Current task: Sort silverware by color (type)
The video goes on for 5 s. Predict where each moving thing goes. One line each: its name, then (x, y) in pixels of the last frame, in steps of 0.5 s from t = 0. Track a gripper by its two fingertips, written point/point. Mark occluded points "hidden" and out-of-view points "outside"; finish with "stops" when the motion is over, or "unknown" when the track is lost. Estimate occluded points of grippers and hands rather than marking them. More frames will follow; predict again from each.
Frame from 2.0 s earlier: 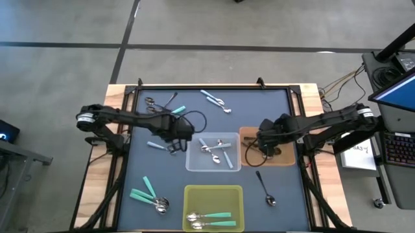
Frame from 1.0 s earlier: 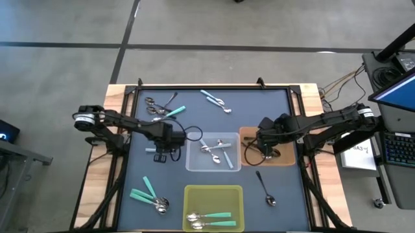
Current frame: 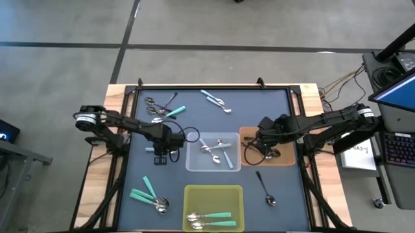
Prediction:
blue-handled spoon: (161, 151) hidden hidden hidden (207, 157) (209, 158) stops
green-handled spoon: (148, 203) (148, 203) (148, 203) (148, 203) (148, 203) (148, 203) (148, 203) (148, 203) (146, 204) (143, 207) (141, 207)
robot's left gripper: (162, 149)/(162, 151) (165, 146)/(165, 146) (194, 136)/(194, 136) (211, 149)/(211, 150) (202, 155)/(203, 157) (167, 164)/(167, 166) (146, 196)/(146, 198) (148, 196)/(148, 199) (149, 198)/(149, 200) (149, 197)/(149, 201) (149, 195)/(149, 196)

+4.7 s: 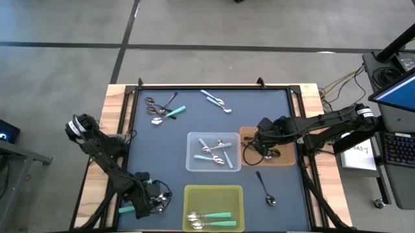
green-handled spoon: (151, 197) (156, 193) (164, 189) (187, 189) (205, 198) (208, 203) stops
robot's left gripper: (148, 197)/(149, 198) (152, 191)/(152, 192) (169, 187)/(169, 188) (199, 196)/(199, 198) (205, 200)/(206, 205) (198, 195)/(200, 200) (173, 189)/(175, 194) (156, 178)/(159, 180) (153, 185)/(157, 185) (151, 187)/(155, 187) (153, 184)/(157, 184)
robot's right gripper: (265, 137)/(267, 134) (263, 137)/(265, 135) (259, 137)/(262, 135) (258, 138)/(261, 135) (260, 138)/(262, 135) (259, 138)/(262, 135) (258, 138)/(261, 135) (255, 137)/(258, 136) stops

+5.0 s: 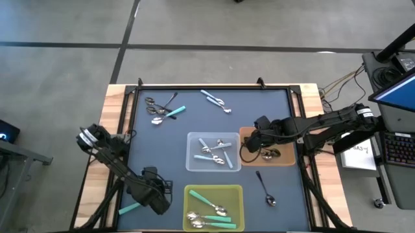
green-handled spoon: hidden hidden (171, 170) (176, 174) (185, 180) (193, 187) (202, 193) (210, 198) (218, 203) stops
robot's left gripper: (153, 184)/(157, 184) (155, 184)/(159, 184) (169, 172)/(169, 172) (178, 165)/(179, 165) (177, 163)/(178, 163) (194, 181)/(195, 182) (211, 202)/(212, 204) (207, 198)/(208, 203) (163, 191)/(167, 195) (145, 195)/(148, 199) (140, 195)/(144, 198)

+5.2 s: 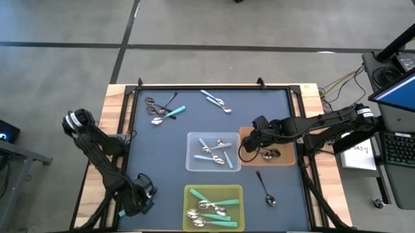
green-handled spoon: (137, 203) (139, 202) (155, 195) (177, 191) (202, 195) (211, 197) (213, 192) stops
robot's left gripper: (141, 199)/(145, 202) (143, 198)/(144, 199) (156, 196)/(156, 196) (189, 193)/(190, 194) (207, 201)/(207, 203) (202, 184)/(204, 190) (191, 151)/(193, 156) (176, 124)/(179, 128) (169, 112)/(173, 117) (165, 112)/(168, 115) (167, 105)/(170, 108)

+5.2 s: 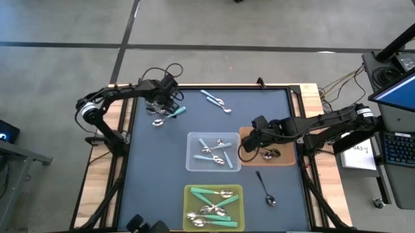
dark metal spoon: (159, 107) (159, 107) (160, 107) (161, 107) (162, 107) (167, 107) (179, 107) (190, 113) (202, 128) (213, 130) (215, 136)
robot's left gripper: (165, 100)/(169, 103) (157, 103)/(161, 106) (157, 103)/(159, 107) (157, 106)/(158, 109) (160, 103)/(160, 104) (164, 103)/(164, 103) (173, 105)/(173, 105) (194, 112)/(194, 112) (201, 137)/(201, 137) (215, 130)/(215, 130) (216, 140)/(216, 140)
robot's right gripper: (249, 138)/(252, 136) (249, 138)/(252, 136) (250, 137)/(253, 136) (250, 138)/(253, 136) (250, 138)/(253, 136) (250, 138)/(252, 136) (250, 138)/(252, 136) (250, 138)/(252, 136) (250, 138)/(252, 136) (246, 138)/(248, 136) (234, 135)/(237, 133)

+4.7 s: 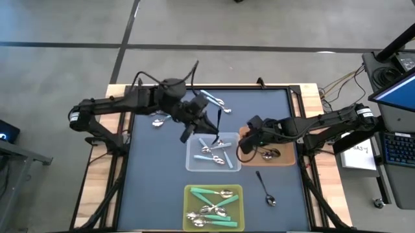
dark metal spoon: (217, 128) (214, 140) (211, 142) (211, 142) (216, 136) (222, 130) (229, 130) (233, 130) (240, 130) (253, 140) (260, 147)
robot's left gripper: (217, 132)/(217, 132) (214, 142)/(214, 142) (211, 144)/(211, 144) (210, 145)/(210, 145) (214, 138)/(214, 138) (223, 132)/(223, 132) (231, 130)/(231, 130) (234, 132)/(234, 132) (238, 130)/(238, 130) (261, 135)/(261, 135) (258, 132)/(258, 132)
robot's right gripper: (244, 136)/(246, 134) (229, 133)/(231, 132) (227, 133)/(229, 132) (227, 133)/(229, 132) (233, 127)/(235, 126) (229, 128)/(232, 125) (229, 127)/(232, 124) (230, 125)/(232, 123) (234, 124)/(236, 122) (247, 124)/(247, 124) (267, 126)/(267, 126)

